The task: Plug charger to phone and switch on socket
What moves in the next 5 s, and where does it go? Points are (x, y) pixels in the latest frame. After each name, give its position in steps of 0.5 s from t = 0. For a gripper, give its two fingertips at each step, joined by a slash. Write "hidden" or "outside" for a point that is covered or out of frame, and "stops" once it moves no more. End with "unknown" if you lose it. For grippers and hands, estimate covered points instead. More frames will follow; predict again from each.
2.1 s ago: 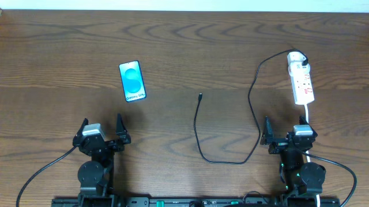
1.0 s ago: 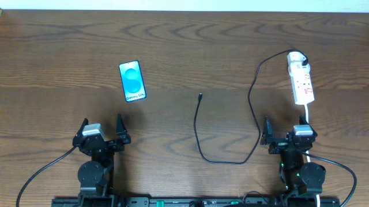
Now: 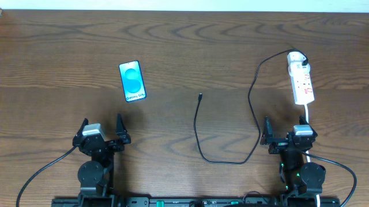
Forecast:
robot's left gripper: (87, 119)/(118, 116) (87, 119)/(118, 116) (87, 119)/(118, 116) (87, 119)/(118, 116) (87, 119)/(118, 116) (88, 119)/(119, 116) (88, 119)/(119, 116) (90, 108)/(122, 106) (92, 75)/(125, 74) (99, 67)/(131, 68) (101, 68)/(131, 67)
robot's right gripper: (267, 118)/(299, 117) (267, 118)/(299, 117) (267, 118)/(299, 117) (267, 118)/(299, 117) (267, 118)/(299, 117) (267, 118)/(299, 117) (267, 118)/(299, 116) (269, 116)/(301, 114) (269, 116)/(301, 114) (268, 114)/(300, 112) (265, 98)/(297, 94)

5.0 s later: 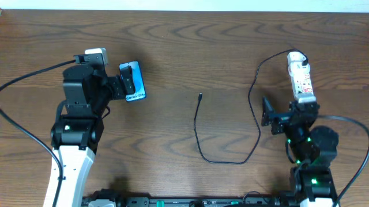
robot's left gripper: (101, 68)/(131, 67) (103, 61)/(133, 57) (107, 52)/(136, 49) (109, 50)/(137, 47) (113, 66)/(139, 59) (115, 73)/(139, 65) (119, 76)/(143, 68) (121, 79)/(145, 72) (122, 83)/(145, 76) (125, 85)/(145, 78) (127, 84)/(144, 79)
robot's right gripper: (265, 98)/(297, 94) (259, 84)/(289, 77) (251, 71)/(277, 62) (246, 68)/(269, 61) (248, 72)/(272, 67) (250, 76)/(274, 72) (253, 77)/(280, 73) (253, 80)/(280, 76) stops

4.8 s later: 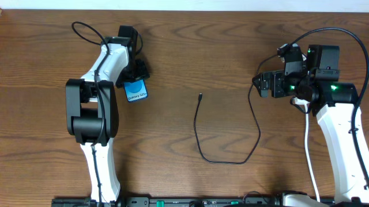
blue-screen smartphone: (133, 82) (133, 82) (140, 80) (147, 78) (153, 76) (170, 74) (177, 72) (178, 71) (177, 70) (176, 71) (174, 72)
robot's left gripper: (127, 84)/(144, 79) (126, 84)/(144, 79) (125, 73)/(143, 67) (135, 79)/(152, 70) (151, 82)/(164, 68) (167, 81)/(176, 62) (175, 79)/(181, 58) (175, 79)/(181, 58) (174, 80)/(180, 58) (172, 81)/(178, 60) (172, 82)/(178, 61)

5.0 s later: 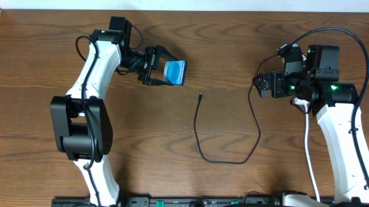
blue-screen smartphone: (174, 72) (175, 73) (176, 74) (176, 74) (176, 74) (175, 75) (171, 78) (161, 83) (162, 88) stops
robot's left gripper: (172, 82)/(178, 61) (174, 83)/(179, 62) (174, 85)/(178, 64) (174, 85)/(178, 64) (174, 85)/(178, 64) (173, 86)/(177, 64) (169, 87)/(174, 67) (157, 91)/(163, 72) (160, 96)/(166, 78) (163, 98)/(168, 80) (164, 98)/(168, 80)
robot's right gripper: (254, 80)/(281, 77) (254, 80)/(281, 77) (254, 80)/(281, 77) (254, 80)/(281, 77) (254, 80)/(281, 77) (254, 79)/(281, 77) (255, 73)/(282, 73) (248, 68)/(270, 75) (218, 67)/(231, 77) (188, 69)/(199, 80) (174, 79)/(184, 86)

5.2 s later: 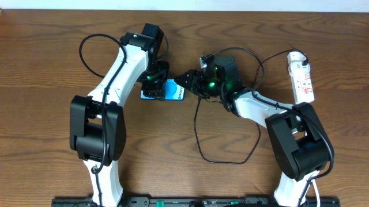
blue-screen smartphone: (163, 90) (163, 90) (164, 91) (166, 92) (171, 90) (191, 71) (199, 55) (204, 43) (194, 45) stops
robot's left gripper: (164, 99)/(168, 80) (164, 99)/(168, 80) (165, 100)/(169, 82) (166, 101)/(170, 83) (168, 96)/(171, 84) (171, 87)/(178, 75) (190, 66)/(199, 56) (184, 51)/(191, 41) (186, 45)/(191, 33) (187, 48)/(192, 39) (185, 45)/(188, 40)
robot's right gripper: (172, 80)/(180, 86) (165, 87)/(171, 90) (165, 90)/(169, 92) (167, 91)/(167, 91) (170, 91)/(170, 91) (197, 71)/(197, 71) (201, 53)/(201, 53) (208, 43)/(208, 43) (196, 45)/(196, 45) (195, 44)/(195, 44) (192, 46)/(192, 46)

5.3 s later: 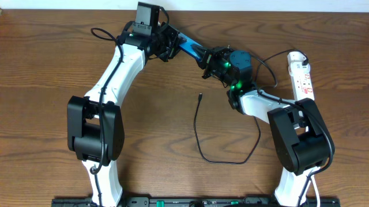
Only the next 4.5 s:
blue-screen smartphone: (191, 47) (191, 47) (190, 48) (183, 45) (167, 41) (161, 40) (158, 40) stops
robot's left gripper: (186, 44)/(187, 41) (186, 42)/(187, 41) (186, 43)/(186, 42) (181, 41)/(182, 41) (163, 35)/(163, 34) (159, 34)/(159, 34) stops
robot's right gripper: (191, 46)/(191, 46) (191, 46)/(191, 46) (192, 38)/(187, 54) (195, 34)/(188, 57) (196, 50)/(201, 68) (196, 80)/(204, 89) (193, 102)/(201, 108) (188, 103)/(195, 108) (194, 101)/(196, 103) (190, 96)/(190, 96)

